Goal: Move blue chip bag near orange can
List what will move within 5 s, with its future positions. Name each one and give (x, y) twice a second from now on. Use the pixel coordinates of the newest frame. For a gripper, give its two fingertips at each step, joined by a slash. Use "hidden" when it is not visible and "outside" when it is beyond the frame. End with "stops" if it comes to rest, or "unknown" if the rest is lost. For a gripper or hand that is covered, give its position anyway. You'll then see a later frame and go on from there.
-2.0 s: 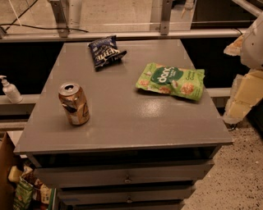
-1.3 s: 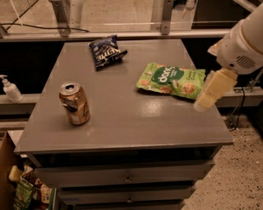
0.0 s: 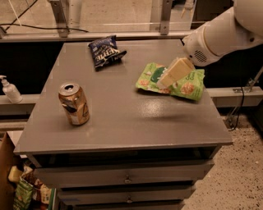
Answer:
blue chip bag: (106, 52) (106, 52) (106, 52) (106, 52) (106, 52) (106, 52) (106, 52) (110, 51) (115, 51) (118, 52) (116, 58)
robot gripper: (160, 86)/(182, 41) (141, 81)/(164, 42) (127, 78)/(148, 43) (116, 75)/(134, 45) (108, 73)/(124, 46) (104, 70)/(119, 47) (103, 66)/(115, 50) (111, 60)/(119, 49) (119, 55)/(124, 48) (124, 52)/(126, 49) (123, 57)/(124, 53)

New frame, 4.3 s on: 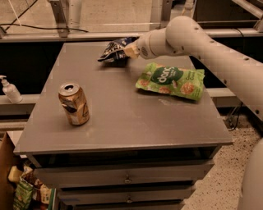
blue chip bag: (118, 50) (117, 56) (115, 61) (104, 73) (95, 81) (90, 87) (90, 89) (92, 89) (95, 89) (96, 89) (97, 90)
orange can: (74, 104) (74, 104) (74, 104) (75, 104) (74, 105) (73, 107) (72, 108) (72, 108) (73, 108) (75, 110) (75, 111)
robot gripper: (125, 51)/(127, 47) (123, 55)/(125, 51) (122, 60)/(123, 55) (110, 72)/(112, 67) (98, 81)/(101, 76) (90, 89)/(93, 83) (90, 94)/(93, 89) (93, 97)/(96, 92) (98, 99)/(101, 94) (103, 100)/(106, 95) (103, 107)/(111, 92)

